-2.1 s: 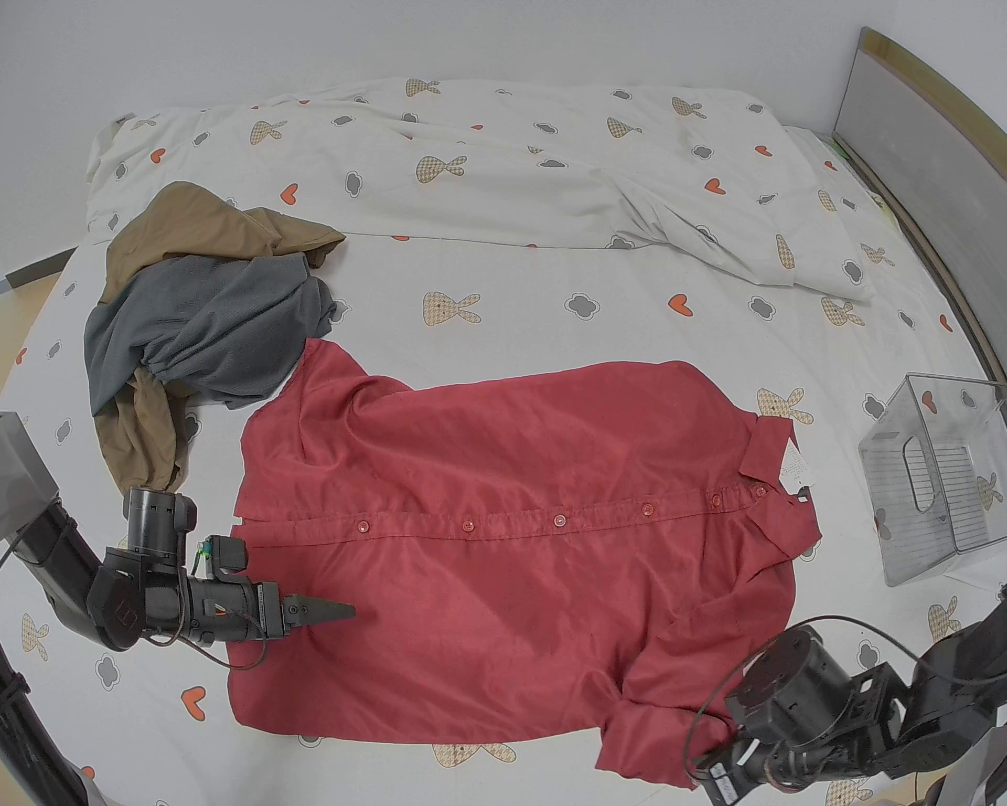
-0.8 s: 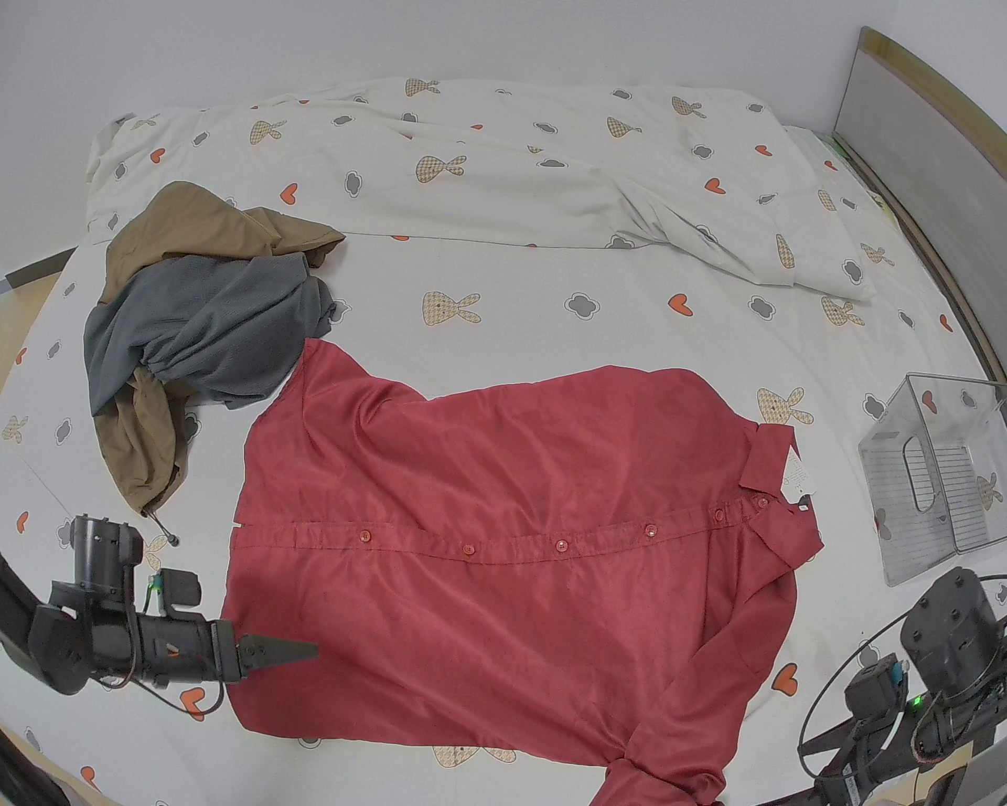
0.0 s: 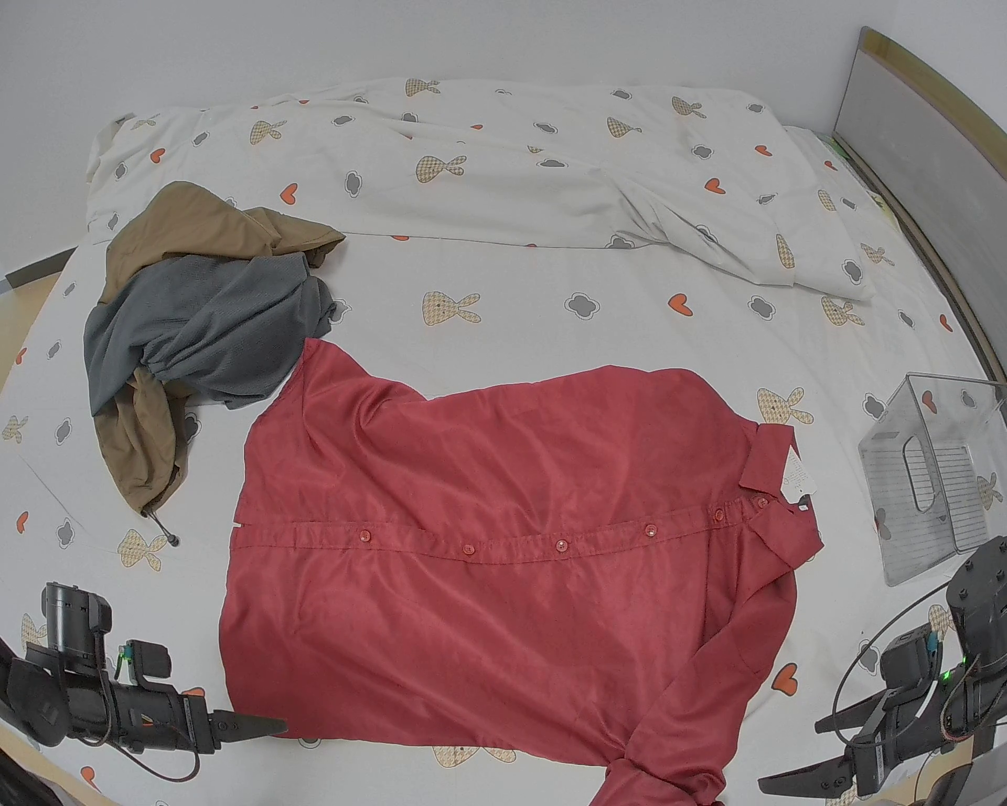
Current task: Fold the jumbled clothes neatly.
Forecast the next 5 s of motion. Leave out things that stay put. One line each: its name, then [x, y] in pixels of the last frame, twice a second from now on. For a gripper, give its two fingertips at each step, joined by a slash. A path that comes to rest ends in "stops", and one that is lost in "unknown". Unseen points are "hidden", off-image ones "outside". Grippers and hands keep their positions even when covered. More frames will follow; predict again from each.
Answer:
robot's left gripper: [238, 717]/[285, 720] [257, 694]/[301, 699] [278, 711]/[280, 711] [246, 727]/[249, 727] [215, 690]/[245, 688] [164, 613]/[221, 598] [259, 563]/[300, 550] [303, 603]/[345, 587] [306, 612]/[348, 595] [306, 614]/[348, 597] [292, 609]/[343, 593]
robot's right gripper: [763, 782]/[820, 726] [767, 776]/[823, 723] [769, 771]/[825, 720] [769, 762]/[824, 715] [762, 751]/[818, 710] [737, 699]/[798, 679] [689, 679]/[753, 669] [657, 670]/[723, 663] [714, 730]/[777, 719] [725, 638]/[784, 635] [682, 645]/[747, 643]

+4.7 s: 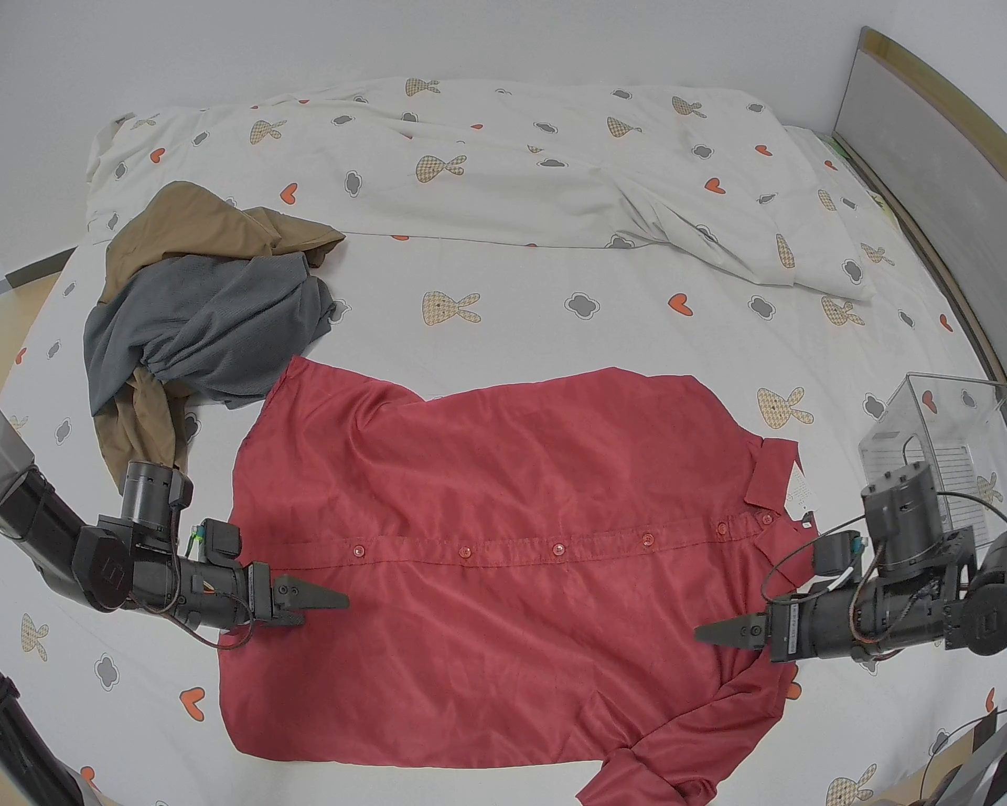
robot's left gripper: [305, 614]/[348, 598] [292, 616]/[343, 598] [271, 605]/[320, 581] [265, 595]/[314, 572] [309, 649]/[362, 642] [308, 649]/[361, 638] [280, 637]/[330, 619] stops
robot's right gripper: [700, 630]/[762, 628] [699, 650]/[762, 651] [745, 655]/[805, 659] [748, 646]/[806, 646] [668, 716]/[736, 692] [659, 760]/[730, 736] [703, 771]/[771, 747] [706, 732]/[779, 717] [743, 732]/[747, 731] [766, 731]/[770, 730] [686, 723]/[764, 706]

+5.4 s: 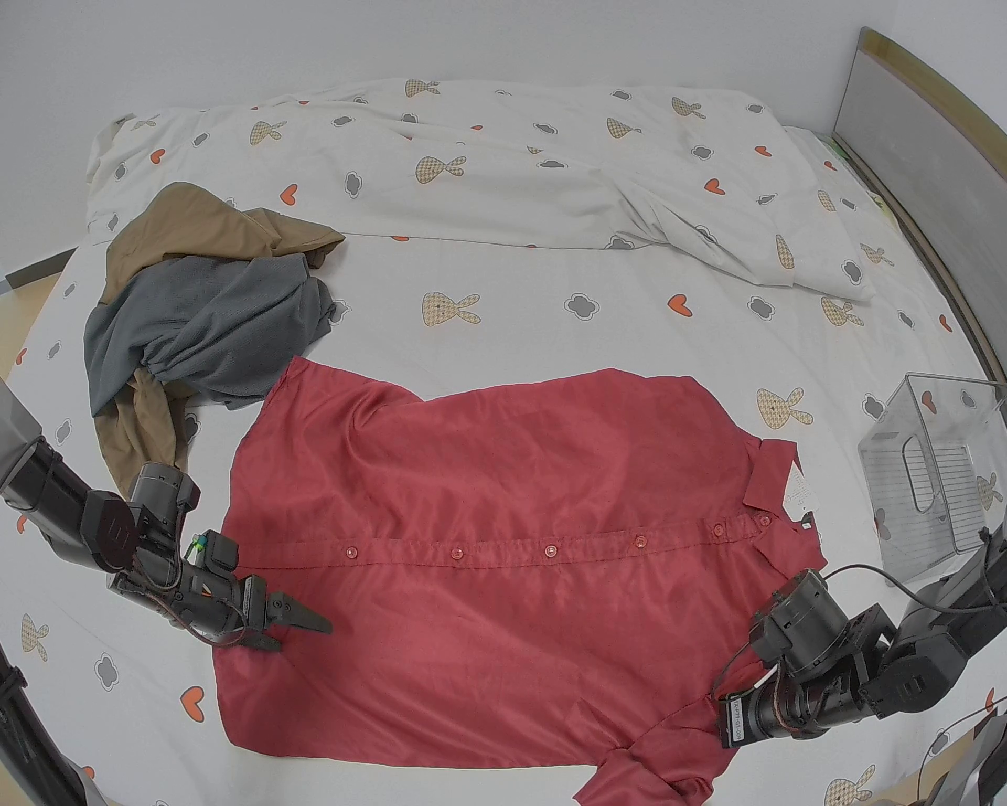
robot's right gripper: [719, 717]/[729, 715] [755, 732]/[759, 731] [793, 759]/[797, 758] [766, 775]/[836, 749] [722, 784]/[799, 729] outside/[717, 755] outside/[692, 763] [687, 797]/[692, 792] outside outside outside/[775, 782]

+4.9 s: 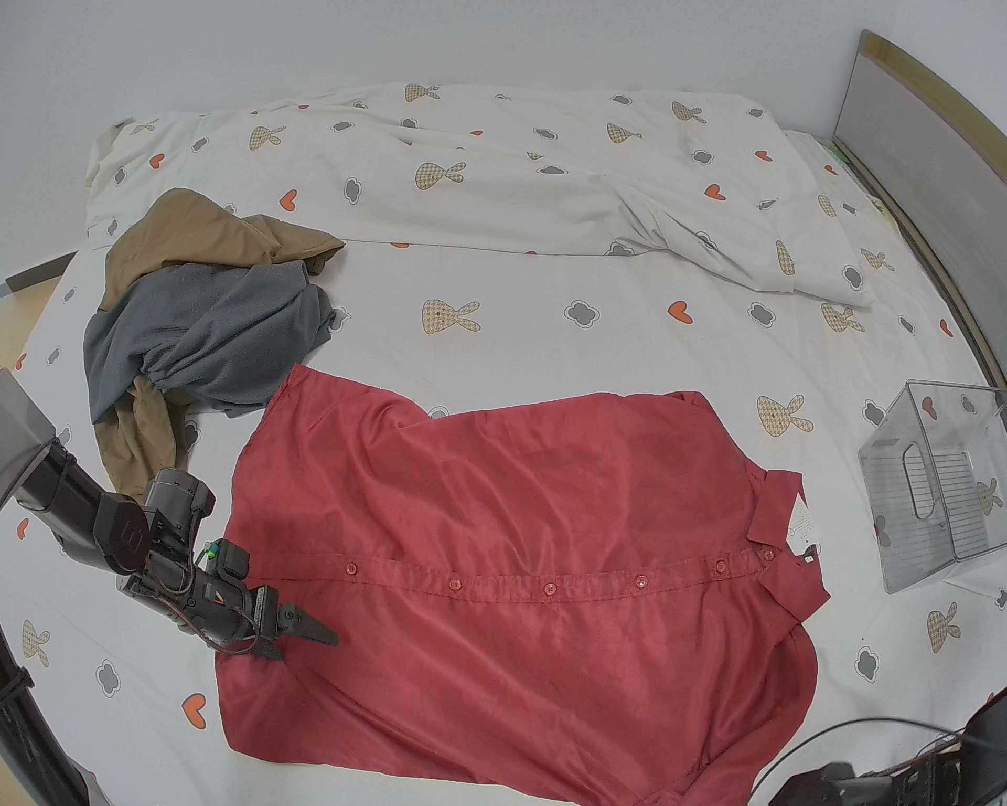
red button-up shirt: [518, 601] [518, 601] [518, 601] [518, 601] [518, 601] [518, 601] [513, 608] [505, 618] [500, 626] [506, 621] [510, 619]
robot's left gripper: [279, 654]/[333, 644] [279, 647]/[332, 637] [274, 547]/[302, 532] [249, 493]/[258, 480] [252, 500]/[262, 487] [254, 506]/[264, 493] [256, 508]/[266, 495] [265, 514]/[275, 502] stops
robot's right gripper: outside/[780, 801] [712, 628]/[796, 595] [690, 413]/[752, 413] [671, 403]/[721, 405] [675, 380]/[720, 395] [646, 403]/[693, 416] [669, 437]/[673, 438] [659, 554]/[663, 553] [634, 640]/[696, 615] [642, 495]/[706, 486] [620, 456]/[683, 455]

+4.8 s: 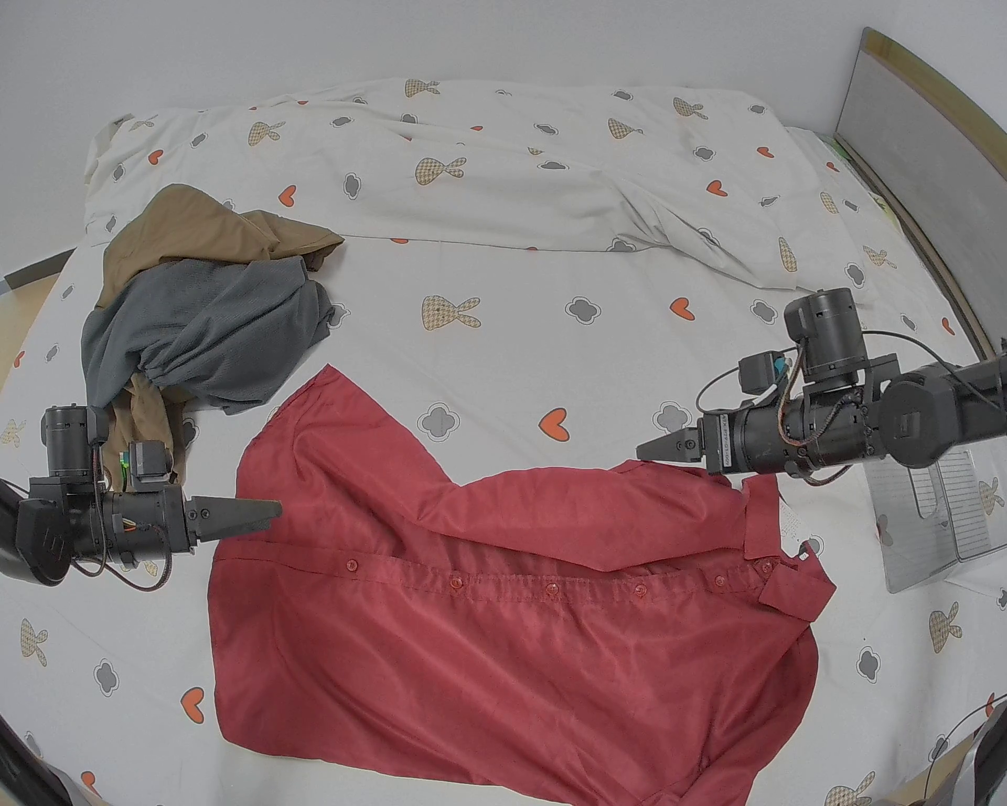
red button-up shirt: [510, 619] [510, 620] [507, 625] [508, 623] [510, 622] [510, 622] [514, 613] [523, 594] stops
robot's right gripper: [641, 448]/[704, 447] [580, 483]/[650, 483] [549, 769]/[623, 718] [609, 516]/[681, 510] [614, 464]/[678, 471] [620, 501]/[654, 503] [658, 417]/[664, 418] [678, 321]/[684, 322] [649, 308]/[656, 308] [619, 312]/[695, 308] [664, 356]/[734, 358]

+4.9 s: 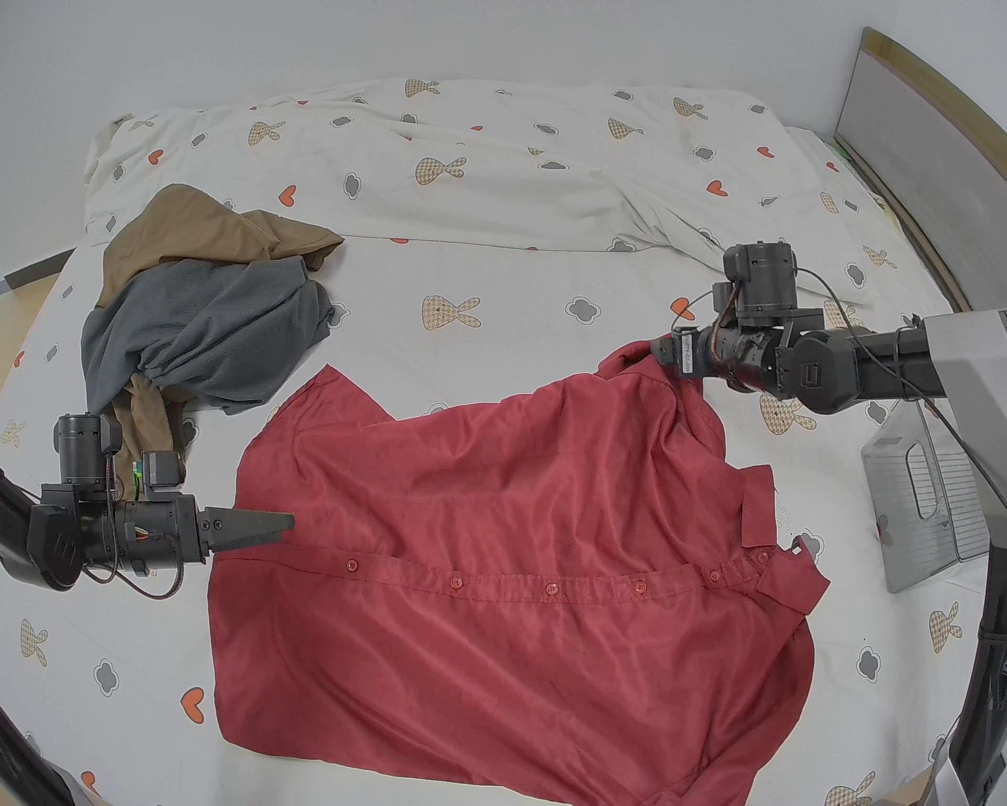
robot's right gripper: [658, 341]/[729, 340] [693, 353]/[732, 359] [744, 345]/[748, 346] [744, 348]/[754, 350] [714, 284]/[783, 303] [695, 340]/[765, 342] [699, 353]/[770, 353] [707, 344]/[779, 346] [696, 348]/[766, 347] [700, 333]/[728, 332] [692, 309]/[698, 309]

